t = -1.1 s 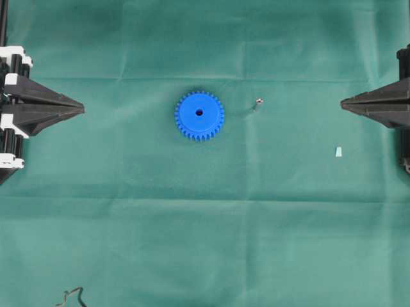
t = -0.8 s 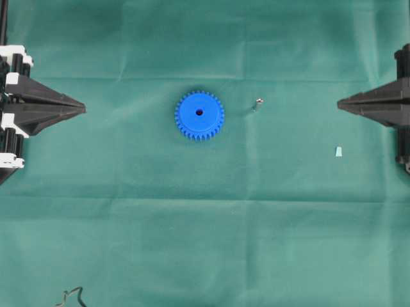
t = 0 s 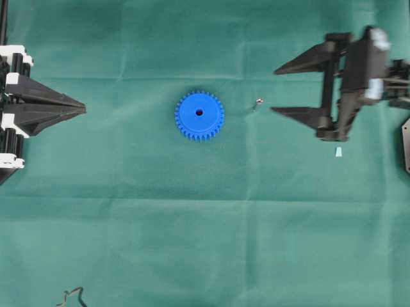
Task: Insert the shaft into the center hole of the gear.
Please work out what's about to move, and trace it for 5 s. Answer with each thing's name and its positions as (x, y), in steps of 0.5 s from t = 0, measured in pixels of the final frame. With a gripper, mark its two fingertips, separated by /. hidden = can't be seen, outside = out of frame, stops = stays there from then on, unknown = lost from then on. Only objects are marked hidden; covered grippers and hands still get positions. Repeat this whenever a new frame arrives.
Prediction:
small metal shaft: (258, 104) (258, 104) (258, 104) (258, 103) (256, 98) (243, 92) (205, 96) (200, 100) (199, 104) (198, 106) (195, 106)
right gripper: (274, 72)/(270, 109) (259, 86)/(254, 115) (258, 88)/(253, 114) (255, 96)/(254, 105) (254, 91)/(253, 100) (241, 85)/(240, 94) (201, 90)/(201, 99) (196, 95)/(196, 104) (194, 99)/(194, 108) (194, 101)/(194, 110) (191, 101)/(191, 110)

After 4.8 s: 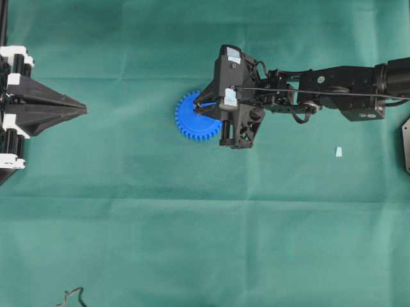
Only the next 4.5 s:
right gripper: (193, 102)/(193, 111) (188, 100)/(188, 109) (193, 100)/(193, 110) (193, 98)/(193, 108) (193, 99)/(193, 108) (196, 104)/(196, 113) (200, 105)/(199, 114) (199, 104)/(198, 115) (199, 97)/(196, 119) (199, 90)/(194, 125)

